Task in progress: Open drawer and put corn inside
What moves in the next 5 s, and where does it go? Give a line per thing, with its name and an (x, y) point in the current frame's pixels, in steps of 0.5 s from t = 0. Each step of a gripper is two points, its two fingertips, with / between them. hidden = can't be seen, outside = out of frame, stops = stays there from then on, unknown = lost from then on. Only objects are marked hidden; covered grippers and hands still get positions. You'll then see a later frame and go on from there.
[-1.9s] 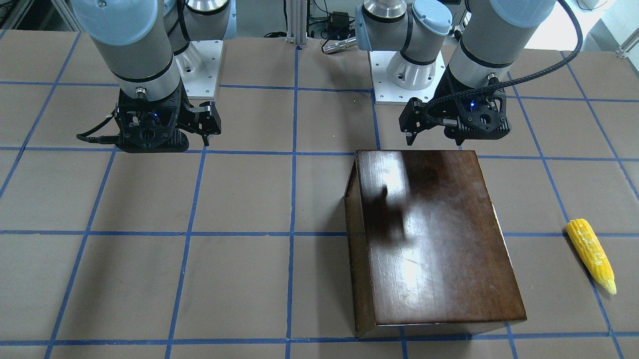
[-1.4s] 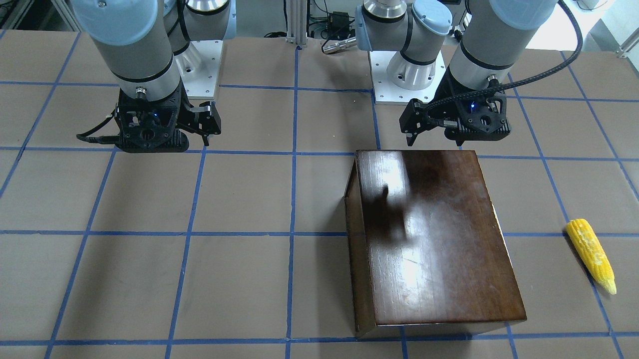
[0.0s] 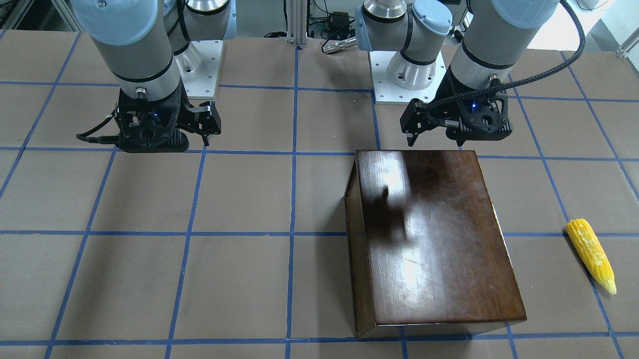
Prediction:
robot's left gripper: (455, 144)/(410, 144) (454, 144)/(410, 144) (456, 146)/(412, 145) (466, 147)/(421, 147) (528, 150)/(484, 156) (579, 165)/(538, 167) (571, 195)/(535, 191) (562, 225)/(527, 218) (539, 237)/(509, 229) (526, 240)/(498, 231) (517, 244)/(491, 235)

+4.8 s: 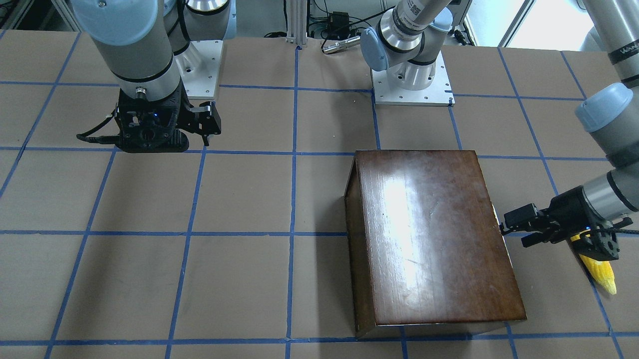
wooden drawer: (445, 239) (445, 239) (445, 239) (446, 239) (449, 239) (453, 239) (457, 239) (462, 239) (471, 239) (477, 239) (484, 239)
robot's left gripper: (520, 243)/(494, 234) (514, 245)/(489, 237) (510, 247)/(486, 239) (513, 249)/(488, 241) (517, 250)/(492, 242) (523, 249)/(498, 242) (529, 249)/(504, 242) (536, 251)/(510, 243) (546, 253)/(520, 244) (552, 253)/(526, 244) (562, 254)/(534, 245)

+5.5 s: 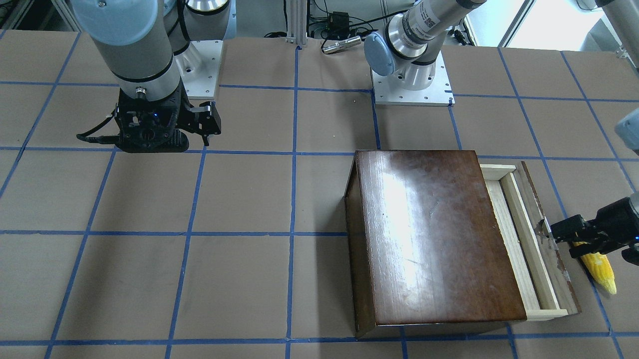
wooden drawer: (491, 239) (496, 239) (500, 239) (504, 239) (507, 239) stops
robot's left gripper: (568, 254)/(541, 245) (574, 254)/(546, 245) (580, 254)/(551, 244) (586, 255)/(557, 245) (591, 257)/(561, 246) (600, 254)/(569, 244) (625, 242)/(592, 237) (630, 238)/(599, 241) (615, 239)/(586, 244) (606, 244)/(577, 249) (601, 248)/(574, 253)

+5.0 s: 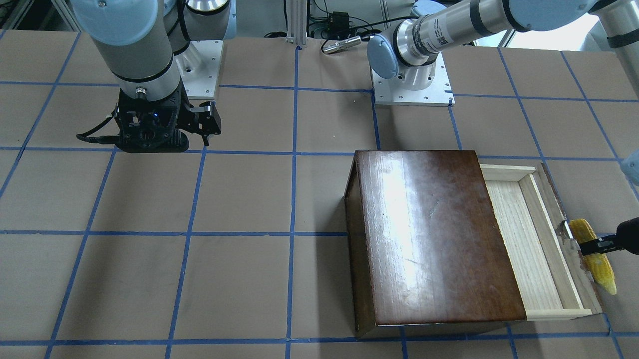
yellow corn cob: (591, 255) (608, 248) (625, 241) (629, 238) (595, 245) (563, 249) (536, 247) (528, 249) (529, 253) (533, 253) (537, 253)
robot's left gripper: (599, 248)/(574, 253) (595, 249)/(583, 251) (619, 243)/(605, 245) outside/(634, 230) (616, 235)/(603, 235) (556, 244)/(544, 243) (528, 240)/(517, 240) (528, 245)/(513, 244) (539, 247)/(506, 245) (550, 235)/(512, 233) (553, 222)/(509, 217)

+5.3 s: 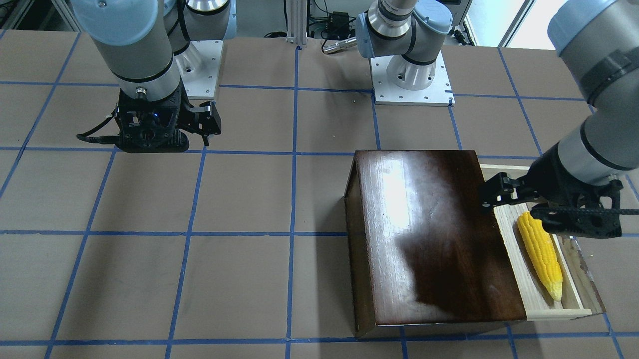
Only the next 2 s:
robot's left gripper: (530, 214)/(482, 209) (486, 195)/(437, 192) (459, 177)/(412, 173) (454, 156)/(408, 152) (451, 150)/(405, 146)

